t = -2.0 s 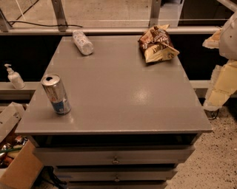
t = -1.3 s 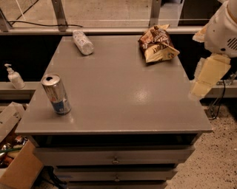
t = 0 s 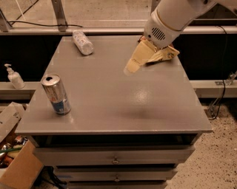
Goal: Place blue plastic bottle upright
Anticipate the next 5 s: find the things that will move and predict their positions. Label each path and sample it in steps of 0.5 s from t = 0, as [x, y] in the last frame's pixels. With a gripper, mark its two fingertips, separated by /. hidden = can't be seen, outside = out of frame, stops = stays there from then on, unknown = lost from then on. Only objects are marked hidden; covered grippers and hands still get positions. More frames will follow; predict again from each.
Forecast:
clear plastic water bottle: [83, 42] [83, 42] [83, 42] [83, 42] [83, 42] [83, 42] [83, 42] [83, 42] [83, 42] [85, 42] [91, 42]
robot gripper: [127, 72]/[145, 30] [121, 68]/[141, 28] [107, 58]/[129, 23] [92, 54]/[114, 21] [80, 54]/[102, 24] [76, 55]/[98, 26] [72, 55]/[94, 28] [72, 54]/[93, 30] [71, 53]/[92, 32] [81, 53]/[92, 44] [90, 52]/[99, 44]

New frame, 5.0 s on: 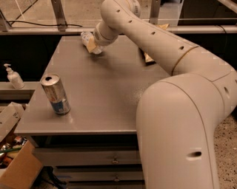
clear plastic water bottle: [91, 42] [99, 46] [102, 55] [101, 69] [100, 76] [100, 79] [99, 79] [98, 80] [98, 82] [99, 84] [100, 85]
robot gripper: [90, 52]/[99, 44] [99, 58]/[107, 48] [104, 69]/[111, 58] [105, 84]/[111, 71] [105, 91]/[111, 77] [106, 95]/[112, 80] [106, 95]/[112, 80] [103, 97]/[112, 79] [97, 97]/[112, 75] [90, 98]/[112, 69] [83, 98]/[111, 63]

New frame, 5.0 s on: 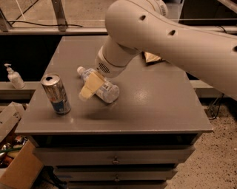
robot gripper: [83, 98]/[111, 63] [75, 96]/[102, 63] [70, 93]/[95, 63] [75, 89]/[90, 71] [80, 78]/[87, 70] [82, 69]/[88, 63] [83, 61]/[86, 57] [84, 62]/[87, 58] [86, 64]/[89, 60] [84, 72]/[94, 61] [76, 84]/[99, 60]

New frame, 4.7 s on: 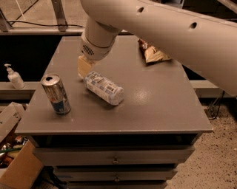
clear plastic water bottle: [103, 87] [103, 87] [103, 87] [103, 87] [103, 87] [104, 85] [102, 78] [97, 69] [94, 60] [92, 52] [91, 51]
robot gripper: [82, 77]/[98, 60] [72, 88]/[100, 60] [71, 94]/[101, 62] [75, 97]/[102, 66] [84, 96]/[102, 73] [90, 91]/[101, 76] [90, 82]/[98, 71] [85, 72]/[93, 61] [82, 62]/[91, 51] [82, 53]/[91, 43] [81, 51]/[90, 41]

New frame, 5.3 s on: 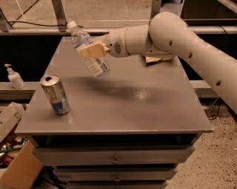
clear plastic water bottle: [90, 51] [92, 52] [96, 53] [99, 50] [100, 46] [100, 49] [99, 54] [100, 55] stops
robot gripper: [79, 52]/[88, 42] [83, 54]/[93, 43] [88, 54]/[98, 44] [91, 51]/[102, 42] [93, 47]/[104, 38] [92, 51]/[103, 41] [91, 55]/[102, 45] [93, 57]/[105, 47] [94, 58]/[105, 48] stops

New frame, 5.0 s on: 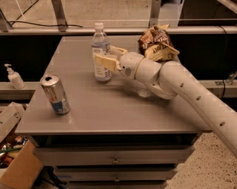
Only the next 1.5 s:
clear plastic water bottle: [101, 54] [108, 54] [109, 54] [107, 55]
robot gripper: [95, 58]/[106, 48] [98, 65]/[125, 49] [101, 71]/[133, 50] [112, 71]/[143, 49]

